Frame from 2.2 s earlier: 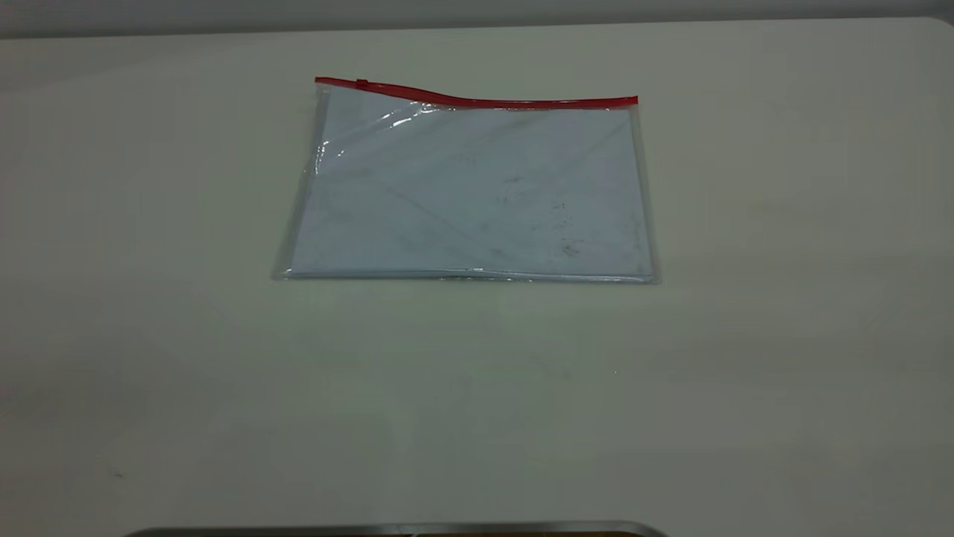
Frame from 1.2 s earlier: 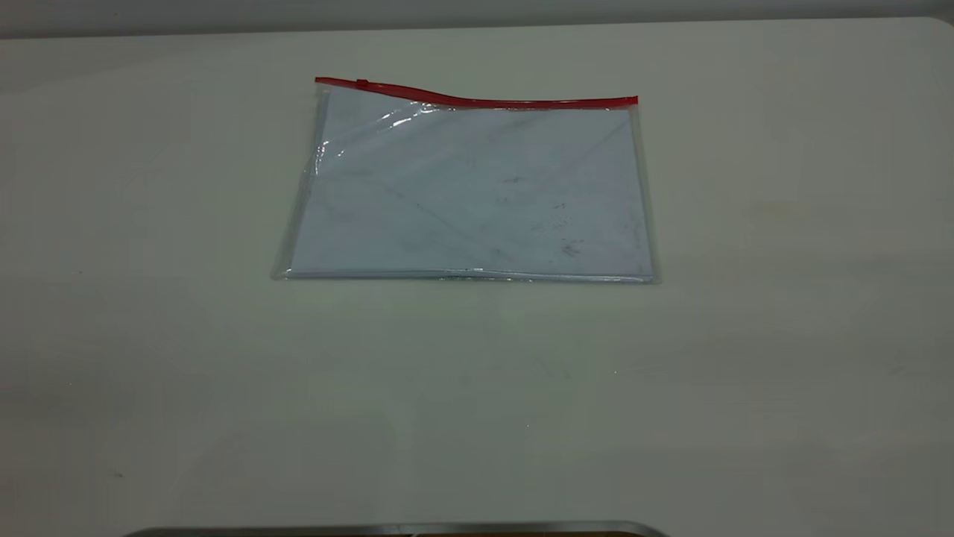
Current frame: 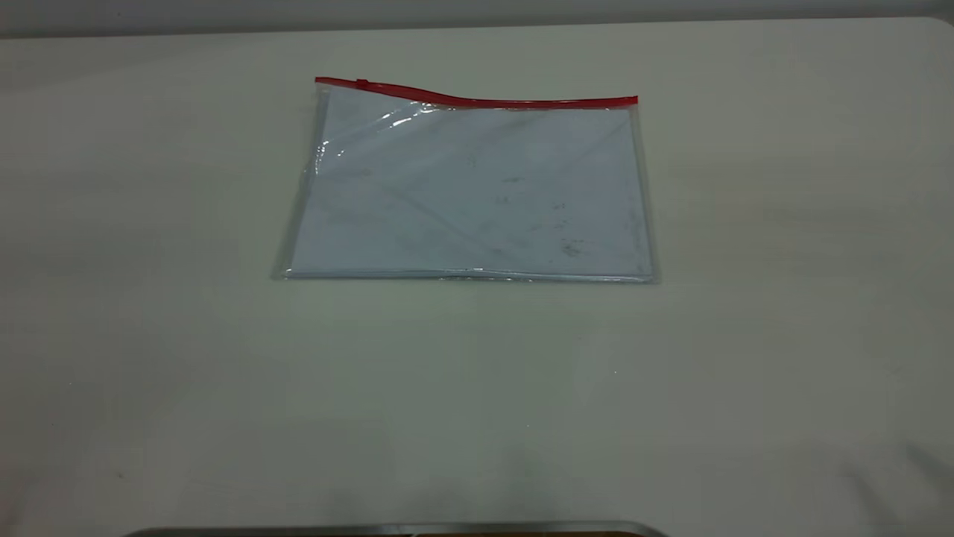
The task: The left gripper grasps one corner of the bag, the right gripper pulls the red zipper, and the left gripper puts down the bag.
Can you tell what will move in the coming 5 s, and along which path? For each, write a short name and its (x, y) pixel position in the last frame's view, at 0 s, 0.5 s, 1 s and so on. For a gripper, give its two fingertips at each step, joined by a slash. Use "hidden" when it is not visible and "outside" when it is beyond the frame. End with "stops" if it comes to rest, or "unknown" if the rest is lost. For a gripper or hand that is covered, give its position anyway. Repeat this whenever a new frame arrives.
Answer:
clear plastic bag with red zipper: (473, 188) (473, 188) (473, 188) (473, 188) (474, 189) (480, 192) (487, 195) (533, 251) (543, 253) (547, 245) (551, 246)
robot's left gripper: outside outside (62, 15)/(123, 13) (239, 75)/(276, 68) (319, 118)/(351, 111) (342, 130)/(370, 121) (356, 125)/(359, 124) (429, 150)/(430, 150) (470, 107)/(471, 109) (481, 100)/(481, 102) (504, 101)/(504, 104)
robot's right gripper: outside outside outside outside outside outside outside outside (507, 63)/(530, 58) (528, 38)/(549, 38) (520, 59)/(536, 60)

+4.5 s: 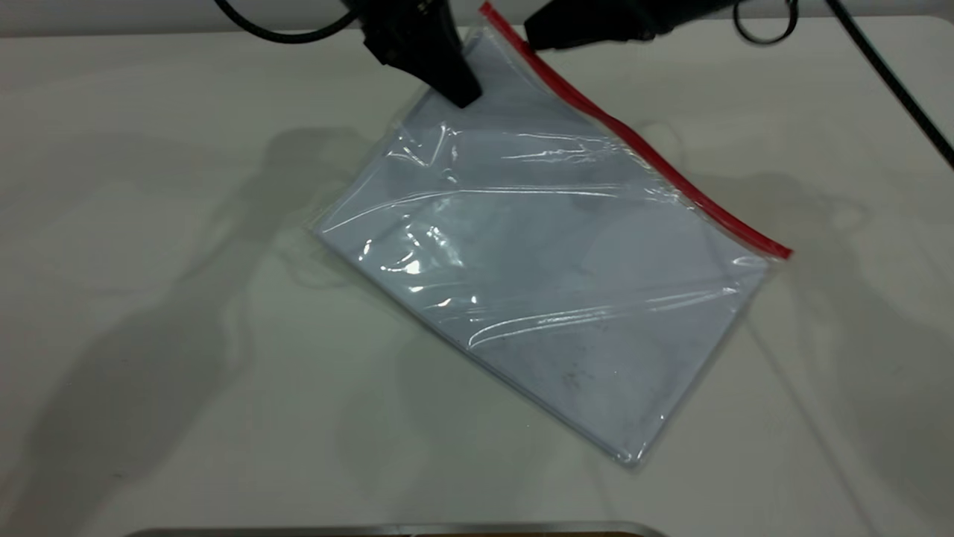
clear plastic bag with red zipper: (547, 245) (551, 246) (555, 248) (540, 223) (499, 163) (485, 106) (468, 87) (479, 127) (503, 199) (527, 271) (532, 285)
robot's left gripper: (484, 100)/(484, 102) (504, 101)/(504, 104) (499, 97)/(498, 100) (498, 81)/(498, 83) outside outside outside outside outside (465, 46)/(476, 46) outside
robot's right gripper: (527, 42)/(547, 42) (521, 60)/(537, 61) (537, 60)/(539, 60) (539, 59)/(540, 59) (571, 34)/(573, 34) (636, 78)/(637, 78) (687, 153)/(688, 152) (688, 155)/(690, 154) outside/(674, 3) outside outside

